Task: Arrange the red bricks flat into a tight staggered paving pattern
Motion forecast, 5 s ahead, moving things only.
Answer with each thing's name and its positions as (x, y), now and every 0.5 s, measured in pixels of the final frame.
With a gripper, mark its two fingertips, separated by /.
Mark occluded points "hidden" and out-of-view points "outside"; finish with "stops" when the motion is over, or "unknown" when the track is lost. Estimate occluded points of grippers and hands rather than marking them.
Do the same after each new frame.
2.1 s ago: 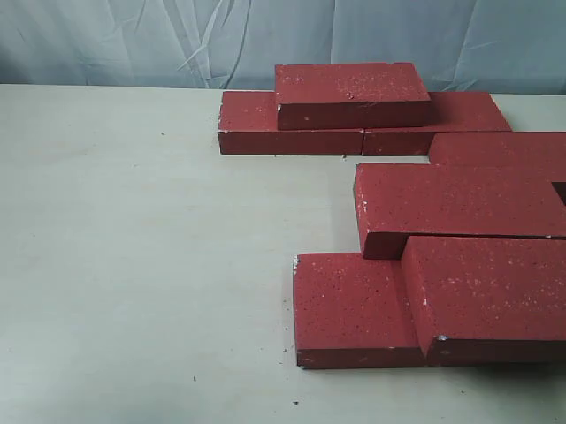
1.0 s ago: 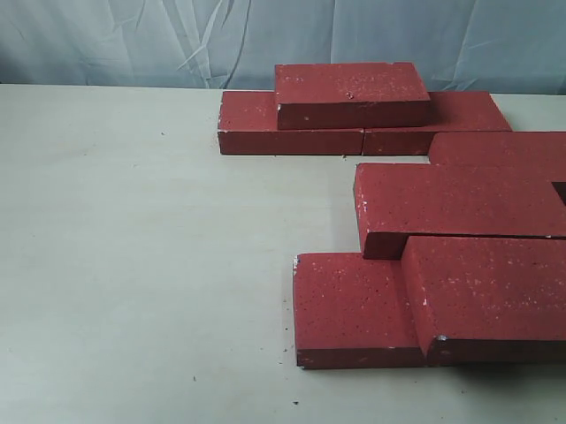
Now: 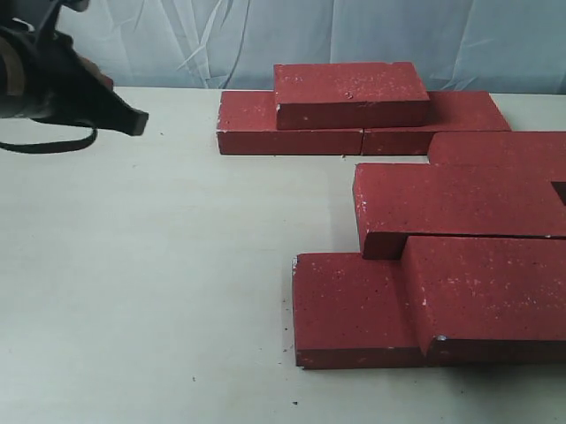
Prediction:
red brick: (463, 209) (463, 209) (463, 209) (463, 209) (463, 209) (463, 209) (455, 208) (402, 161) (303, 162) (279, 175) (255, 189)
robot's left gripper: (104, 86)/(104, 86) (174, 162)/(174, 162) (254, 200)/(254, 200) (290, 206)/(291, 206) (326, 215)/(327, 215) (342, 218)/(342, 218) (351, 215)/(351, 215) (295, 163)/(296, 163) (206, 164)/(206, 165) (161, 176)/(161, 176) (163, 190)/(163, 190)
robot's right gripper: outside outside outside outside outside (559, 208)/(559, 208) (536, 203)/(536, 203) (483, 159)/(483, 159) (392, 158)/(392, 158) (335, 179)/(335, 179) (336, 180)/(336, 180)

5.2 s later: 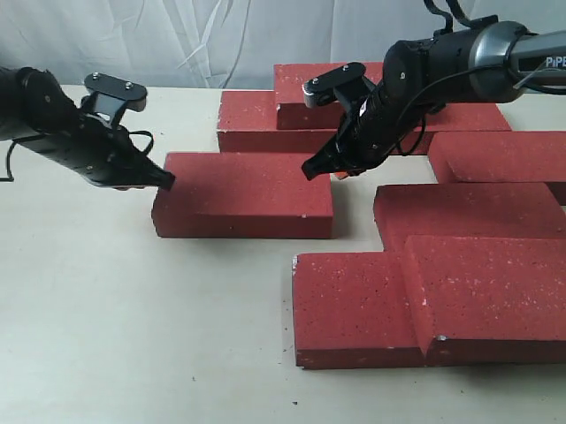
red brick: (245, 194) (244, 195) (244, 196) (241, 194) (239, 190) (240, 191) (242, 188) (242, 180) (241, 177) (241, 175) (241, 170)
robot's left gripper: (146, 181)/(146, 181) (122, 188)/(122, 188) (123, 193)/(124, 193) (134, 210)/(134, 210) (147, 207)/(148, 207) (148, 206)/(148, 207) (157, 196)/(158, 196) (157, 186)/(157, 186) (142, 193)/(142, 193) (199, 220)/(199, 220) (204, 217)/(204, 217)
robot's right gripper: (340, 175)/(340, 175) (343, 197)/(343, 197) (302, 213)/(302, 213) (288, 225)/(288, 225) (303, 190)/(303, 190) (251, 241)/(251, 241) (251, 228)/(251, 228) (252, 206)/(252, 206) (273, 215)/(273, 215) (296, 212)/(296, 212) (296, 212)/(296, 212)

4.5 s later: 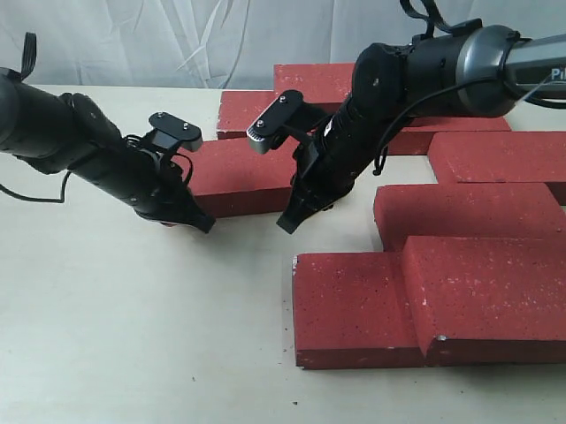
red brick: (241, 175) (241, 170) (242, 170) (242, 170) (245, 170) (254, 170) (256, 170) (278, 170) (282, 170) (291, 171) (304, 173)
robot's left gripper: (199, 220)/(199, 220) (204, 217)/(204, 217) (166, 180)/(166, 180) (132, 190)/(132, 190) (160, 189)/(161, 189) (170, 187)/(170, 187) (166, 177)/(166, 177) (196, 174)/(196, 174) (203, 174)/(203, 174) (215, 175)/(216, 175) (226, 178)/(226, 179)
robot's right gripper: (296, 212)/(296, 212) (296, 212)/(296, 212) (278, 213)/(278, 213) (279, 206)/(279, 206) (281, 203)/(281, 203) (290, 197)/(290, 197) (294, 196)/(294, 196) (294, 199)/(294, 199) (301, 218)/(301, 218) stops

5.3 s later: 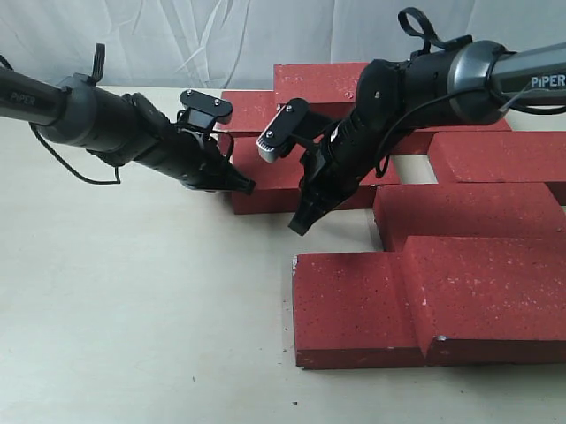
red brick: (313, 173) (314, 172) (314, 172) (314, 171) (313, 170) (319, 170) (329, 170) (341, 170) (355, 170) (365, 170) (367, 170)
robot's left gripper: (232, 180)/(233, 181) (211, 172)/(211, 172) (212, 180)/(212, 180) (213, 180)/(213, 180) (215, 179)/(215, 179) (241, 184)/(241, 184) (245, 182)/(245, 182) (265, 179)/(265, 179) (281, 184)/(281, 184) (287, 184)/(287, 184) (289, 184)/(289, 184)
robot's right gripper: (304, 211)/(304, 211) (293, 223)/(293, 223) (285, 208)/(285, 208) (284, 199)/(284, 199) (284, 204)/(284, 204) (313, 198)/(313, 198) (322, 193)/(322, 193) (322, 193)/(322, 193) (322, 193)/(322, 193) (322, 193)/(322, 193) (360, 169)/(360, 169)

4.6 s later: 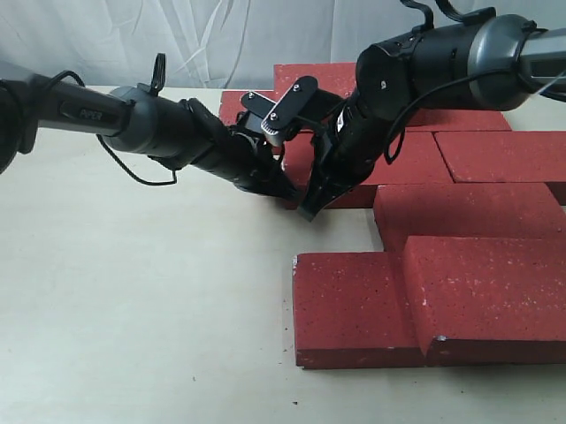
red brick: (533, 298) (533, 298) (533, 298) (533, 298) (533, 298) (533, 298) (533, 298) (533, 298) (533, 298) (533, 298) (511, 296)
robot's left gripper: (289, 184)/(289, 184) (288, 184)/(289, 184) (274, 174)/(274, 174) (286, 183)/(286, 183) (274, 178)/(274, 178) (266, 163)/(267, 163) (317, 271)/(317, 272) (320, 351)/(320, 352) (332, 366)/(332, 366) (372, 360)/(372, 361) (401, 348)/(401, 348)
robot's right gripper: (322, 193)/(322, 193) (372, 168)/(372, 168) (429, 163)/(429, 163) (431, 164)/(431, 164) (427, 160)/(427, 160) (486, 128)/(486, 128) (549, 128)/(549, 128) outside outside outside outside

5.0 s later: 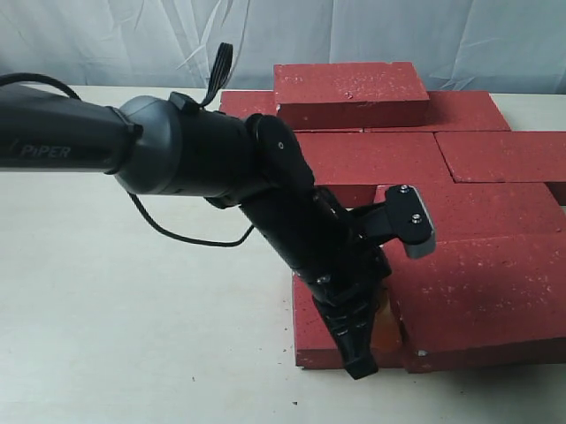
red brick: (514, 299) (469, 247) (401, 200) (288, 178) (207, 183) (178, 210) (175, 223) (175, 223) (176, 221) stops
robot's left gripper: (401, 347)/(401, 348) (386, 312)/(386, 312) (285, 232)/(285, 232) (184, 201)/(184, 202) (99, 192)/(100, 192) (67, 212)/(67, 212) (60, 189)/(61, 189) (62, 160)/(62, 160) (74, 182)/(74, 182) (100, 188)/(100, 188) (79, 168)/(79, 168)
robot's right gripper: outside outside (501, 184)/(501, 184) (380, 159)/(380, 159) (286, 188)/(286, 188) (272, 197)/(272, 197) (293, 215)/(293, 215) (227, 271)/(227, 271) (209, 292)/(209, 292) (239, 273)/(239, 273) (283, 235)/(283, 235)

